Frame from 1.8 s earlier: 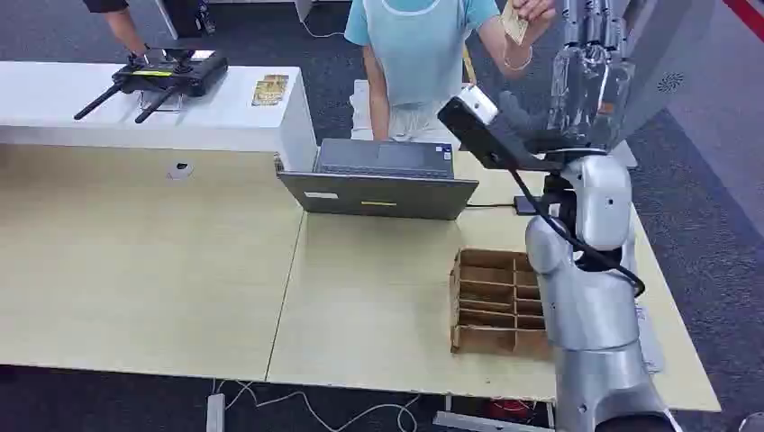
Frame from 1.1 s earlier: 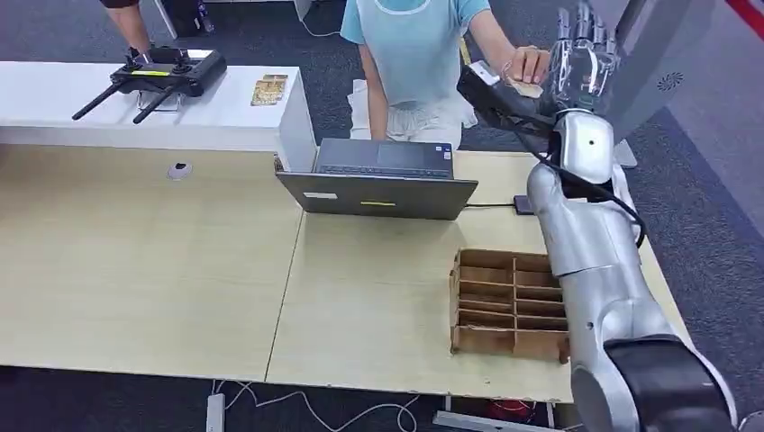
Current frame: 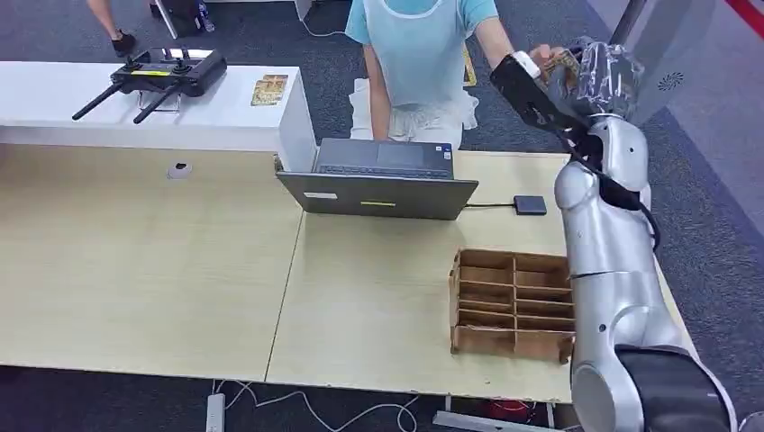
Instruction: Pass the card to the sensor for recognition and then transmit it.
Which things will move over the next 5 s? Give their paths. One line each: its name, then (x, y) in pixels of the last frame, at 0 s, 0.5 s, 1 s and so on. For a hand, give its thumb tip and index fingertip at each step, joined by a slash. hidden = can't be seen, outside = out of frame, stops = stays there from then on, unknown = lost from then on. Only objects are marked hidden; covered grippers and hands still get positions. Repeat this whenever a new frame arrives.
gold printed card: (566, 69) (571, 69) (543, 65) (521, 65) (531, 82) (577, 111) (650, 186) (723, 261) (702, 296) (683, 326) (676, 332)
robot hand: (559, 81)/(569, 54) (571, 91)/(584, 57) (549, 72)/(568, 51) (531, 61)/(555, 51) (540, 78)/(563, 70) (587, 108)/(607, 99) (661, 184)/(683, 175) (735, 259)/(759, 252) (712, 293)/(733, 284) (692, 322)/(711, 311) (684, 328)/(702, 317)
human hand on the left: (388, 149)/(382, 159) (384, 149)/(378, 159) (398, 143)/(394, 153) (407, 138)/(406, 149) stops
human hand on the right: (548, 70)/(562, 54) (489, 2)/(499, 0) (470, 14)/(466, 14) (446, 46)/(432, 49) (409, 135)/(405, 145) (413, 137)/(409, 147) stops

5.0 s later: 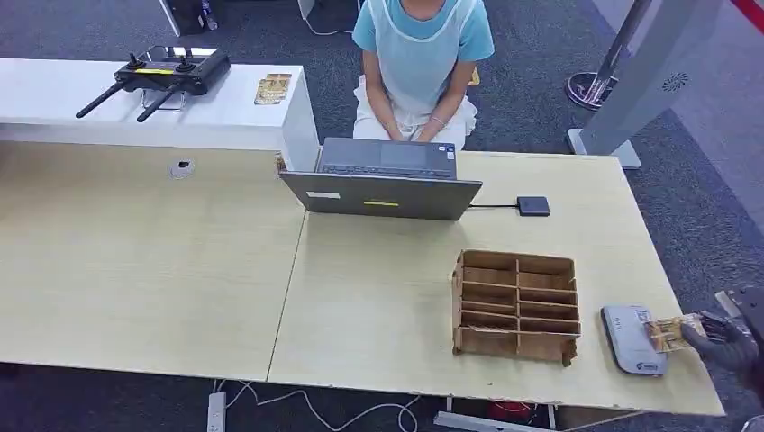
gold printed card: (676, 332) (671, 338) (667, 337) (626, 239) (585, 142) (528, 96) (504, 97) (505, 98) (490, 82) hidden hidden
robot hand: (684, 328)/(702, 317) (679, 334)/(695, 322) (676, 333)/(691, 322) (630, 241)/(640, 224) (585, 150)/(590, 125) (526, 107)/(524, 79) (500, 106)/(500, 77) (497, 110)/(507, 57) (507, 105)/(534, 19) (549, 100)/(616, 10) (565, 195)/(657, 102)
human hand on the right: (418, 138)/(413, 148) (418, 138)/(413, 148) (418, 138)/(413, 148) (414, 138)/(409, 147) (410, 137)/(405, 147) (455, 106)/(457, 125) (492, 93)/(491, 115) (494, 94)/(490, 114) (484, 82)/(480, 99) (427, 101)/(418, 112) (408, 131)/(400, 140)

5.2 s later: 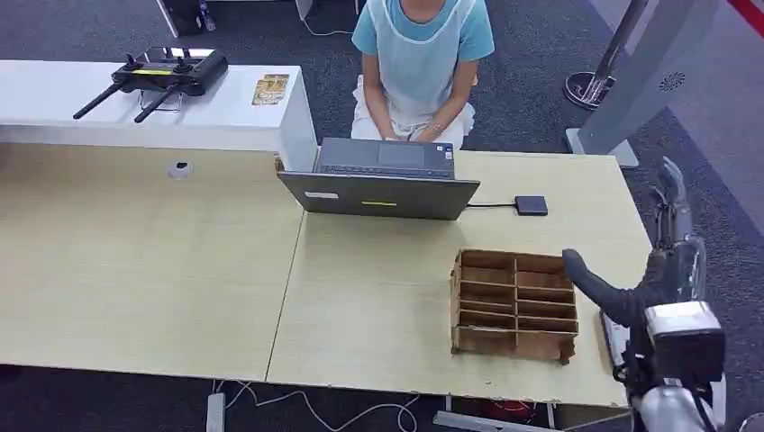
robot hand: (569, 254)/(666, 161) (569, 320)/(659, 240) (556, 364)/(586, 285) (554, 358)/(576, 281) (552, 352)/(567, 277) (548, 351)/(558, 278) (544, 349)/(552, 283) (549, 352)/(558, 284) (548, 344)/(556, 288) (545, 332)/(551, 294) (541, 321)/(547, 300)
human hand on the left: (396, 140)/(396, 150) (393, 142)/(393, 153) (398, 140)/(398, 150) (398, 140)/(398, 150) (398, 140)/(398, 150) (399, 140)/(399, 150) (399, 142)/(399, 152) (401, 142)/(401, 153) (405, 141)/(404, 152) (409, 141)/(408, 151) (413, 140)/(412, 151)
human hand on the right: (414, 136)/(407, 146) (424, 138)/(419, 149) (419, 138)/(414, 149) (418, 138)/(412, 149) (416, 138)/(411, 148) (415, 138)/(408, 147) (421, 139)/(416, 150) (433, 141)/(428, 151) (439, 142)/(435, 153) (444, 144)/(440, 155) (448, 146)/(444, 157)

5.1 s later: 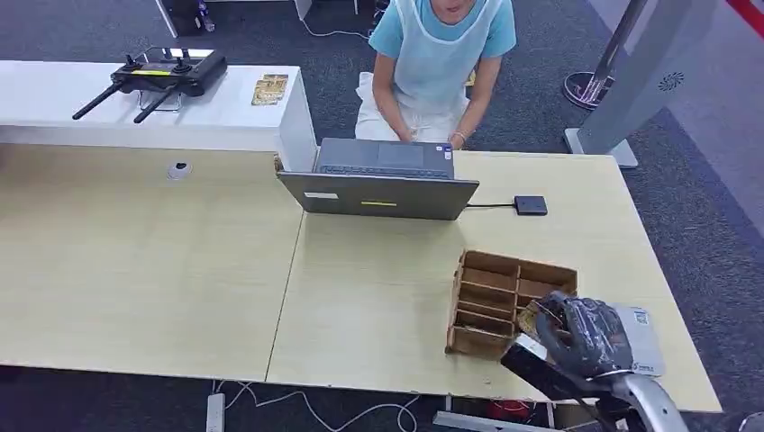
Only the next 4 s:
gold printed card: (543, 320) (534, 309) (535, 257) (510, 190) (481, 124) (459, 88) (452, 91) hidden (425, 82)
robot hand: (541, 319)/(546, 301) (546, 307)/(547, 289) (550, 256)/(550, 237) (522, 187)/(523, 166) (493, 120)/(494, 98) (471, 81)/(471, 57) (460, 84)/(460, 58) (460, 86)/(467, 48) (464, 82)/(485, 18)
human hand on the right: (449, 147)/(445, 158) (448, 147)/(444, 158) (442, 144)/(437, 155) (435, 141)/(430, 152) (433, 118)/(424, 129) (440, 104)/(427, 116) (448, 105)/(435, 117) (444, 95)/(431, 107) (437, 87)/(431, 98)

